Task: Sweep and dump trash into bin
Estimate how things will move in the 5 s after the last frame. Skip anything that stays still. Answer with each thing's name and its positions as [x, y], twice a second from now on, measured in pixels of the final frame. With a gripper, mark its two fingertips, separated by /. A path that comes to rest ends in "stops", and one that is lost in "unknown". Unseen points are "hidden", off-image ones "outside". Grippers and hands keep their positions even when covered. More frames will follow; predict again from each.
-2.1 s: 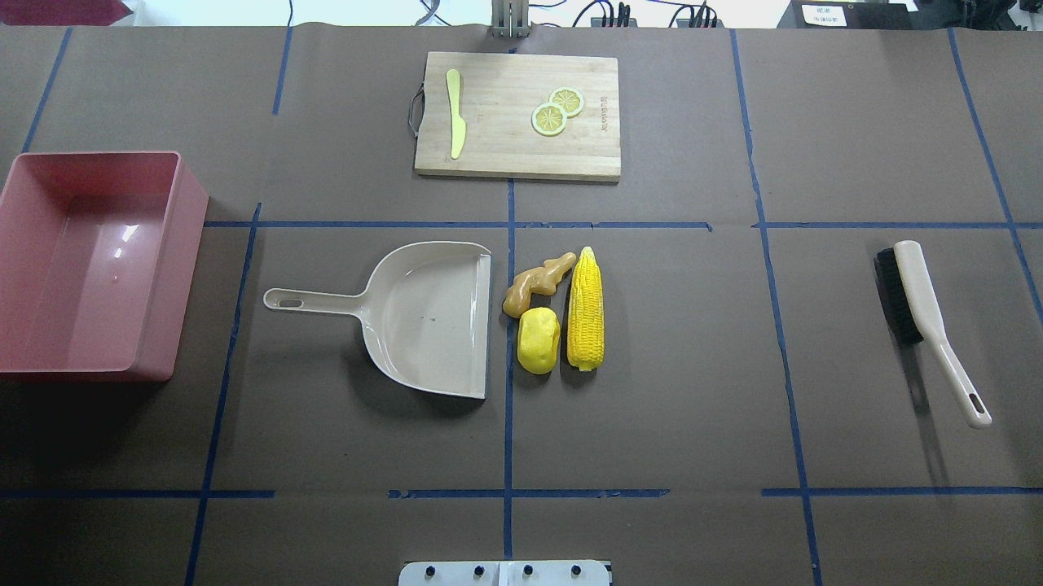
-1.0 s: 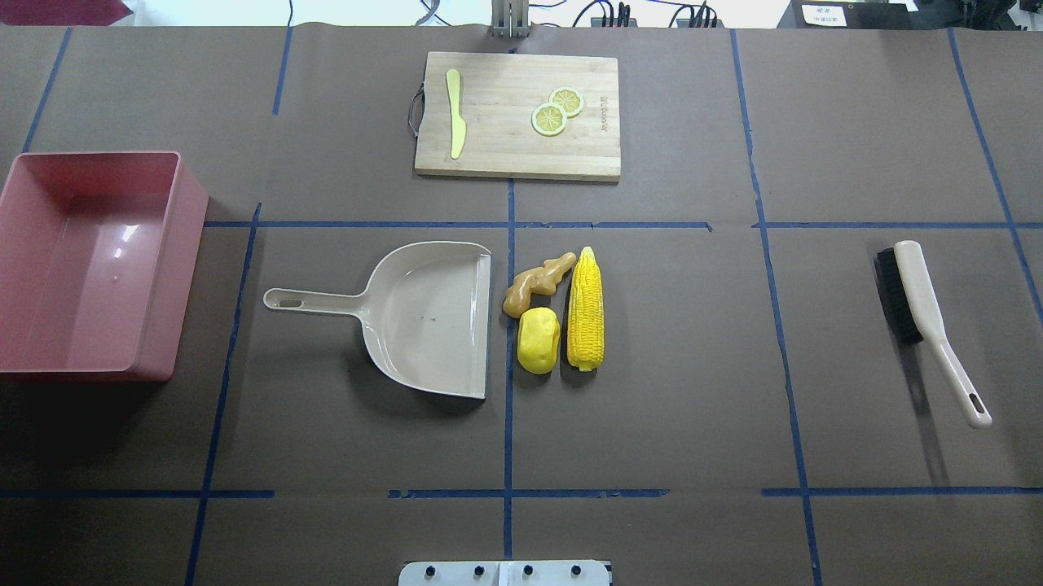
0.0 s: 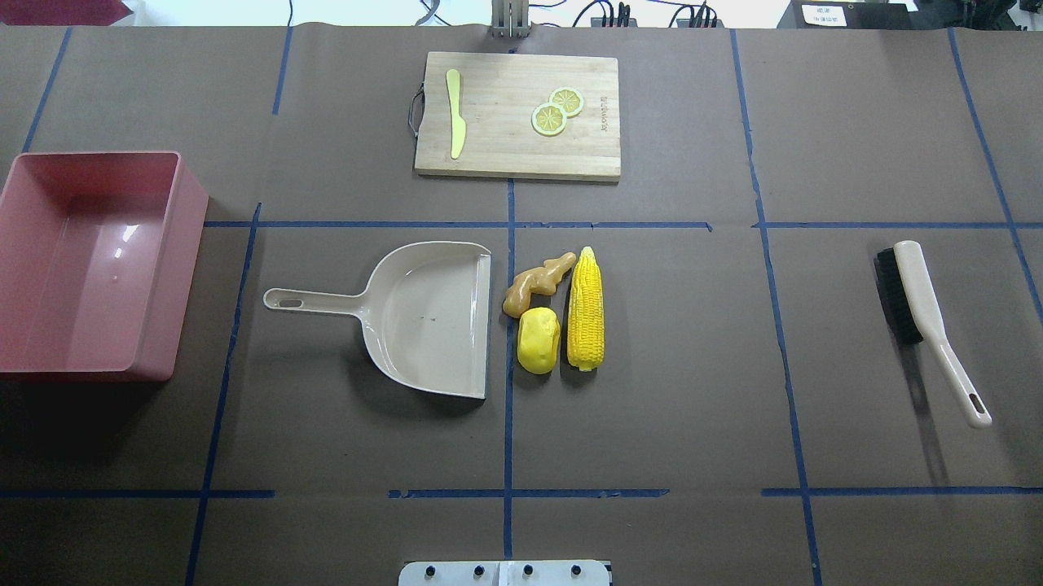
robot's left gripper: outside outside [46, 150]/[91, 189] [151, 155]/[188, 202] [181, 163]/[216, 210] stops
robot's right gripper: outside outside outside outside [1023, 290]/outside [947, 330]/[1009, 337] [925, 354]/[985, 359] [916, 375]/[976, 378] [915, 377]/[967, 379] [915, 378]/[964, 380] [924, 377]/[946, 378]

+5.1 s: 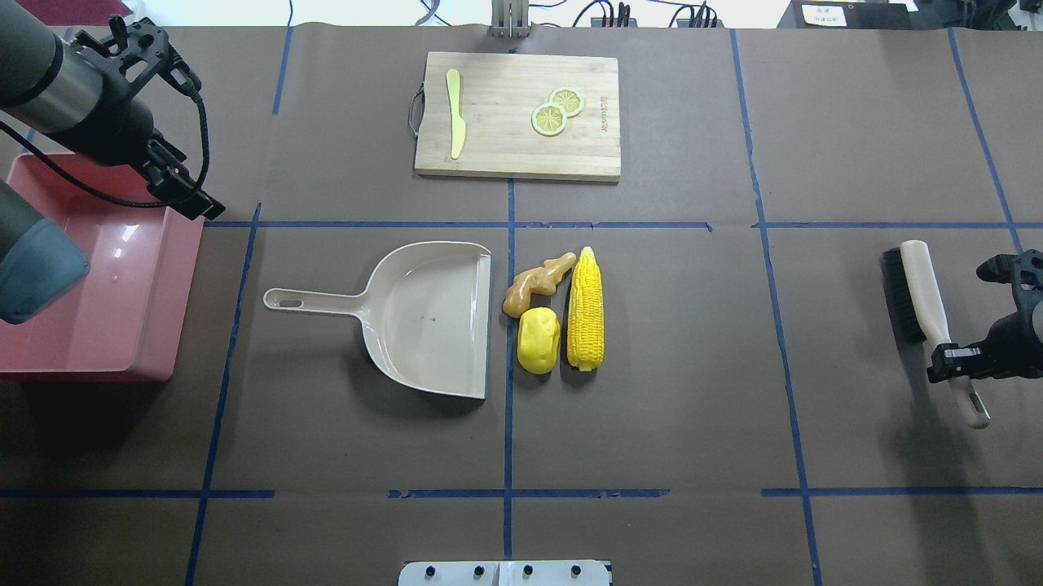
beige hand brush with black bristles: [927, 317] [935, 310] [940, 291] [904, 266] [898, 262] [893, 258] [887, 258] [883, 260] [883, 260] [882, 262] [869, 262]
robot's left gripper: [182, 165]/[217, 212] [191, 172]/[224, 220] [211, 176]/[222, 237] [264, 225]/[261, 287] [311, 277]/[302, 337] [320, 260]/[313, 320] [320, 267]/[314, 325] [328, 286]/[320, 344] [323, 278]/[316, 334] [321, 289]/[317, 328] [318, 291]/[316, 311]
robot's right gripper: [926, 377]/[943, 378] [934, 366]/[952, 367] [933, 356]/[952, 358] [899, 334]/[919, 336] [884, 326]/[905, 327] [883, 325]/[903, 327] [880, 326]/[900, 328] [876, 328]/[897, 330] stops

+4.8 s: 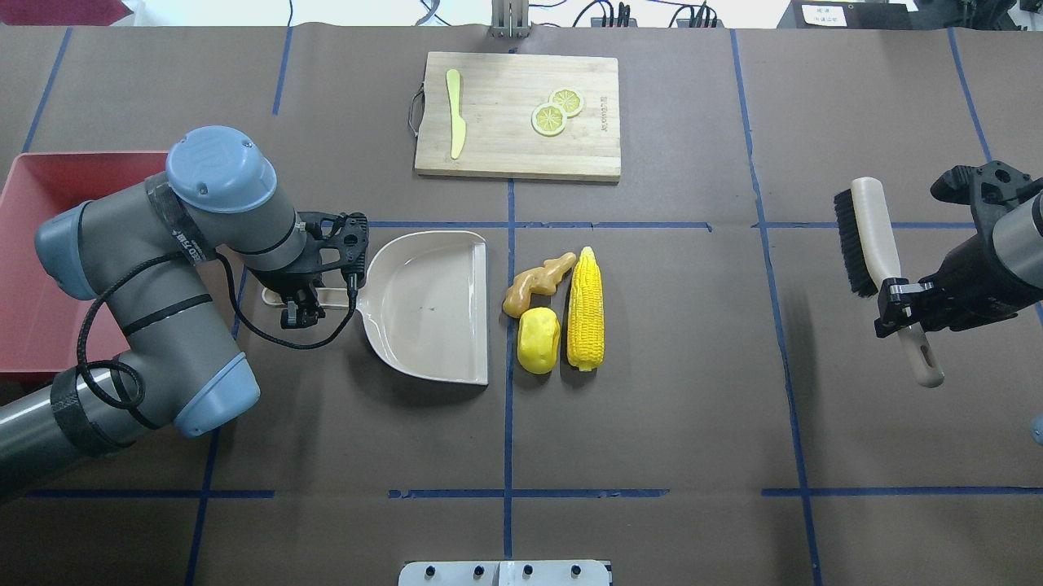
beige hand brush with black bristles: [880, 264] [849, 260] [815, 261] [779, 272] [740, 276] [695, 294] [656, 308] [605, 311] [570, 311] [556, 308] [530, 303]
yellow corn cob: [585, 313] [585, 313] [585, 313] [585, 313] [585, 313] [585, 313] [584, 313] [575, 313] [546, 314] [533, 315] [512, 317]
small yellow pepper: [538, 340] [538, 340] [538, 340] [538, 340] [538, 340] [538, 340] [538, 340] [535, 341] [514, 345] [502, 348] [480, 349]
tan ginger root: [538, 282] [538, 282] [538, 282] [538, 282] [538, 282] [538, 282] [537, 282] [531, 280] [517, 264] [509, 256] [485, 258]
robot's right gripper: [875, 332]/[895, 334] [856, 328]/[876, 330] [805, 328]/[825, 330] [757, 340]/[777, 341] [724, 334]/[743, 335] [694, 351]/[712, 350] [660, 366]/[679, 363] [606, 369]/[624, 367] [569, 371]/[588, 369] [550, 367]/[569, 365] [519, 359]/[538, 357]

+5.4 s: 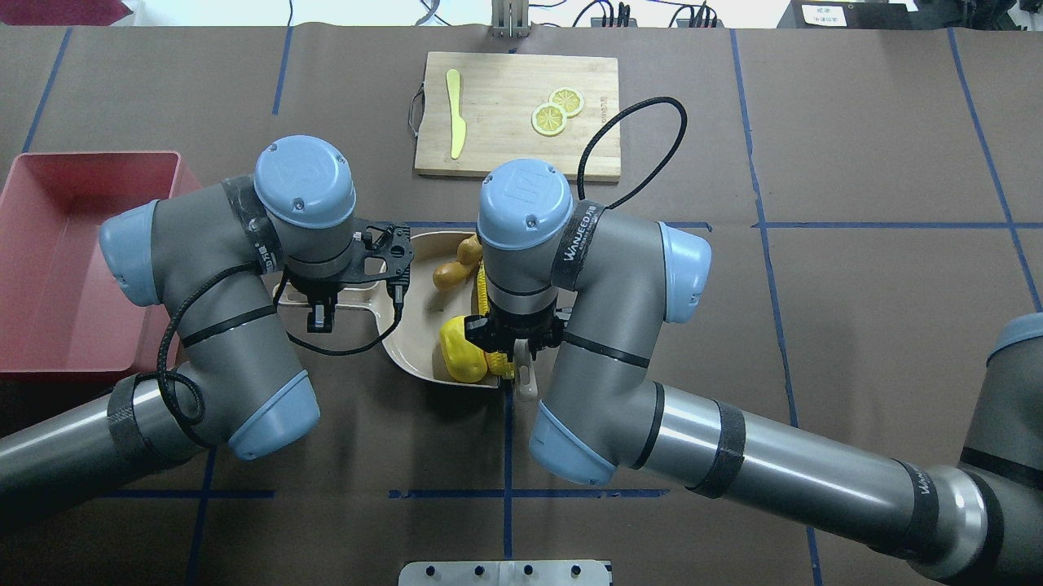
beige dustpan: [425, 308] [425, 307] [424, 306] [424, 309] [424, 311] [430, 315] [440, 318] [426, 293] [370, 218] [288, 151] [182, 132]
beige hand brush with black bristles: [510, 300] [499, 299] [481, 315] [479, 307] [477, 300] [521, 270] [597, 225] [676, 195] [759, 189] [817, 192] [851, 220]
yellow corn cob: [495, 319] [479, 318] [455, 323] [457, 328] [460, 333] [469, 338] [481, 342] [470, 314] [419, 232] [331, 156] [214, 129]
small yellow pepper: [463, 350] [451, 349] [425, 347] [425, 350] [425, 352] [431, 355] [442, 359] [430, 335] [382, 263] [300, 196] [188, 174]
tan ginger root: [466, 259] [442, 261] [423, 274] [421, 278] [418, 282] [421, 286] [429, 290] [410, 267] [345, 199] [246, 138] [129, 127]
robot's left gripper: [327, 293]/[326, 314] [327, 292]/[325, 313] [325, 292]/[324, 313] [321, 294]/[319, 315] [327, 303]/[325, 323] [338, 321]/[336, 341] [346, 326]/[343, 346] [341, 304]/[339, 324] [301, 254]/[304, 275] [159, 217]/[168, 236] [3, 214]/[15, 231]
robot's right gripper: [504, 354]/[522, 353] [489, 364]/[508, 362] [478, 377]/[497, 374] [472, 373]/[492, 371] [476, 356]/[495, 354] [490, 335]/[510, 334] [547, 283]/[568, 284] [675, 266]/[697, 268] [765, 259]/[788, 261] [810, 270]/[833, 272] [873, 315]/[897, 315]

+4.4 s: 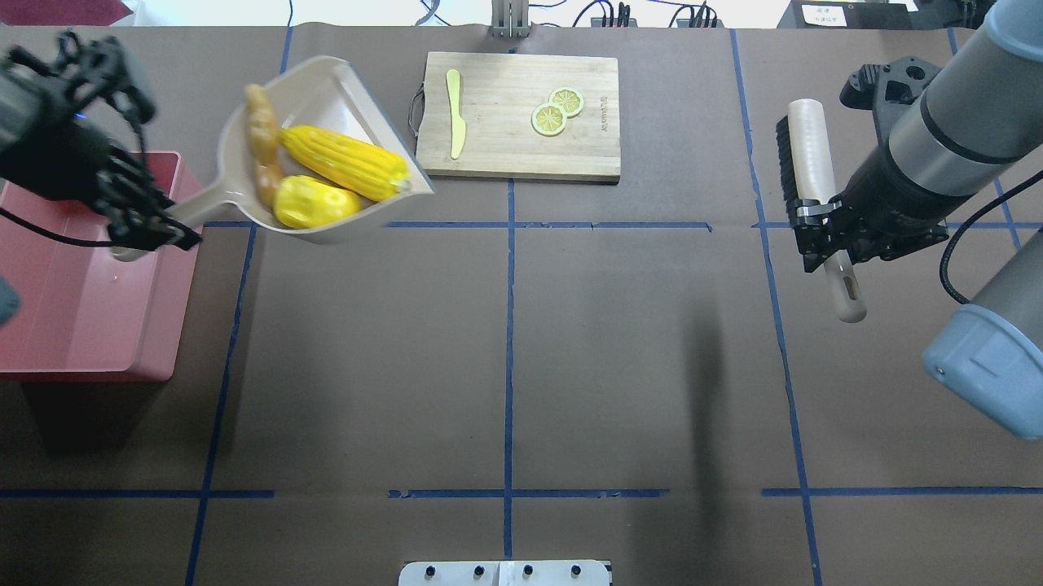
beige dustpan: [302, 156] [206, 131] [68, 135] hidden hidden hidden hidden hidden [0, 247] [0, 241] [0, 232]
beige hand brush with black bristles: [815, 190] [839, 210] [909, 266] [923, 279] [938, 293] [935, 296] [932, 303] [931, 306] [932, 307] [940, 310] [949, 315]
yellow corn cob: [347, 163] [241, 128] [90, 133] hidden hidden hidden [67, 265] [118, 260] [156, 257] stops
small yellow pepper: [315, 202] [214, 172] [67, 181] hidden hidden hidden [0, 291] [69, 324] [116, 345] stops
tan ginger root: [262, 143] [156, 123] [8, 146] hidden hidden hidden hidden [103, 311] stops
robot's left gripper: [187, 223]/[195, 243] [22, 207]/[34, 223] outside outside outside outside outside outside outside outside outside
robot's right gripper: [804, 267]/[828, 269] [860, 306]/[884, 307] [922, 347]/[945, 347] [936, 356]/[958, 356] [940, 363]/[962, 363] [936, 362]/[957, 362] [931, 370]/[951, 370] [932, 371]/[951, 371] [932, 371]/[950, 371] [935, 370]/[952, 371] [948, 376]/[965, 378]

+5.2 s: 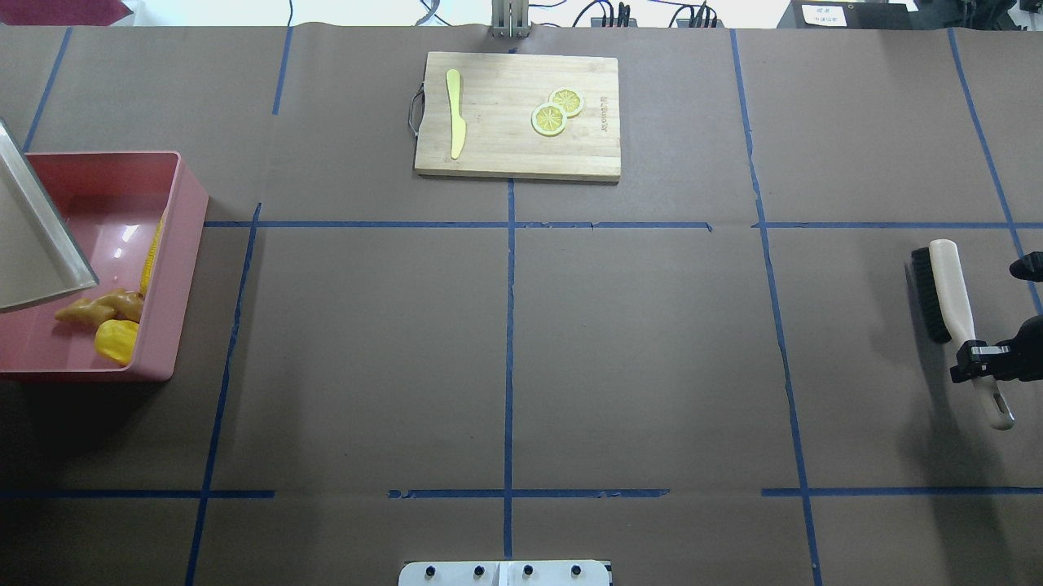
beige dustpan: [0, 228] [0, 223] [1, 219] [9, 210] [55, 181] [130, 198] [231, 244] [299, 266] [350, 274] [383, 294] [399, 311]
beige hand brush with black bristles: [953, 317] [943, 320] [935, 322] stops
robot's left gripper: outside outside outside outside outside outside [103, 260]/[105, 288] [199, 275]/[199, 300] [260, 271]/[258, 294] [291, 299]/[289, 321] [304, 299]/[301, 320]
robot's right gripper: [950, 379]/[967, 381] [941, 380]/[958, 381] [935, 384]/[952, 385] [932, 386]/[954, 387] [920, 379]/[971, 382] [949, 328]/[1010, 337] [979, 275]/[1041, 289] [997, 251]/outside outside outside outside

